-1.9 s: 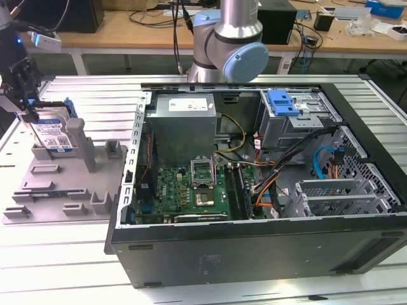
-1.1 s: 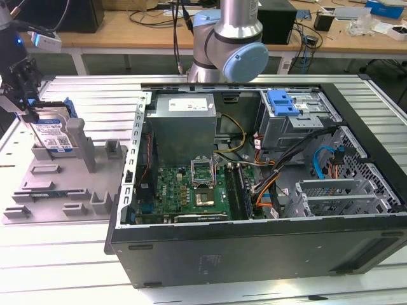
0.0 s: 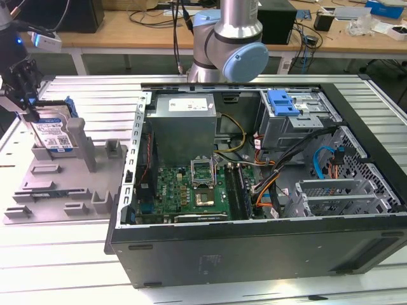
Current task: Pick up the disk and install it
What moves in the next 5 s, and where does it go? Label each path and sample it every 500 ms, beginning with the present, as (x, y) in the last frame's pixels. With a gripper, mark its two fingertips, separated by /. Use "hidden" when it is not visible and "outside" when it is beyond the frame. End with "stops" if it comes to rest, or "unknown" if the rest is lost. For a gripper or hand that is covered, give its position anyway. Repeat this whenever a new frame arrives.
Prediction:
hard disk in blue caddy: (52, 129) (52, 129) (52, 128) (51, 127) (48, 122) (46, 118) (44, 115) (42, 112) (40, 109) (38, 105) (35, 100)
gripper: (37, 115)/(33, 122) (37, 115)/(33, 122) (37, 115)/(33, 122) (36, 112)/(31, 120) (32, 105)/(27, 113) (30, 102)/(25, 110) (29, 99)/(24, 107) (27, 96)/(21, 103) (25, 91)/(19, 99) (22, 86)/(16, 94) (19, 82)/(13, 89)

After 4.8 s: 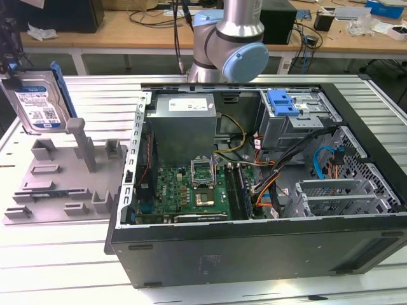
hard disk in blue caddy: (36, 102) (33, 97) (31, 92) (28, 87) (25, 81) (23, 76) (20, 70) (15, 63) (11, 55) stops
gripper: (20, 84)/(14, 91) (18, 79)/(12, 86) (15, 74)/(9, 81) (12, 69)/(6, 76) (10, 64)/(3, 71) (5, 56)/outside (2, 50)/outside outside outside stops

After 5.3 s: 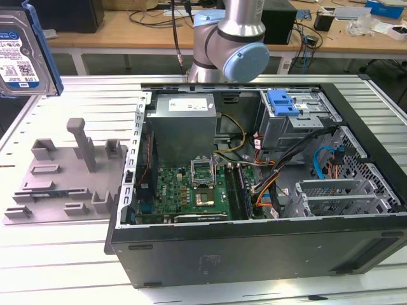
hard disk in blue caddy: (10, 53) (11, 54) (12, 55) (15, 56) (20, 58) (25, 59) (31, 60) (41, 63) (51, 65) (60, 68) (69, 71)
gripper: outside outside outside outside outside outside (6, 36)/outside (12, 37)/(4, 44) (23, 40)/(15, 47) (32, 41)/(23, 49) (41, 43)/(33, 52)

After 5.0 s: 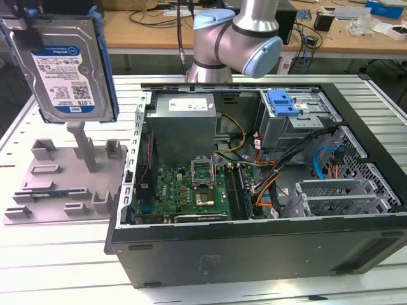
hard disk in blue caddy: (69, 71) (85, 75) (101, 79) (114, 83) (128, 86) (152, 92) (173, 96) (192, 100) (213, 104) (236, 108) (257, 111)
gripper: (41, 43)/(33, 52) (57, 48)/(49, 57) (74, 52)/(67, 62) (88, 55)/(82, 66) (102, 58)/(98, 69) (128, 63)/(125, 74) (145, 66)/(144, 78) (167, 70)/(167, 82) (187, 73)/(188, 86) (208, 76)/(211, 89) (243, 81)/(248, 94)

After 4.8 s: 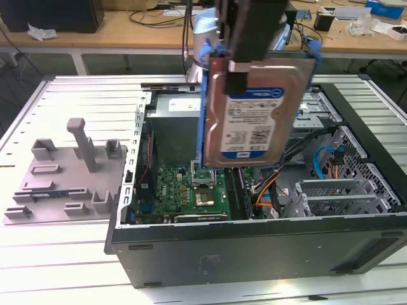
hard disk in blue caddy: (252, 110) (266, 112) (272, 113) stops
gripper: (227, 79)/(232, 92) (246, 81)/(252, 94) stops

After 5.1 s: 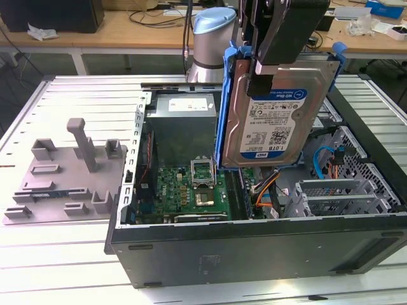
hard disk in blue caddy: (272, 111) (273, 111) (274, 112) (276, 112) (281, 114) (287, 116) (294, 117) (305, 118) (316, 119) (331, 121) (346, 122)
gripper: (247, 79)/(253, 93) (248, 77)/(254, 91) (250, 80)/(256, 94) (250, 80)/(256, 94) (254, 81)/(261, 96) (262, 83)/(269, 99) (272, 85)/(280, 101) (281, 86)/(289, 102) (291, 87)/(300, 103) (308, 88)/(318, 105) (328, 89)/(339, 106)

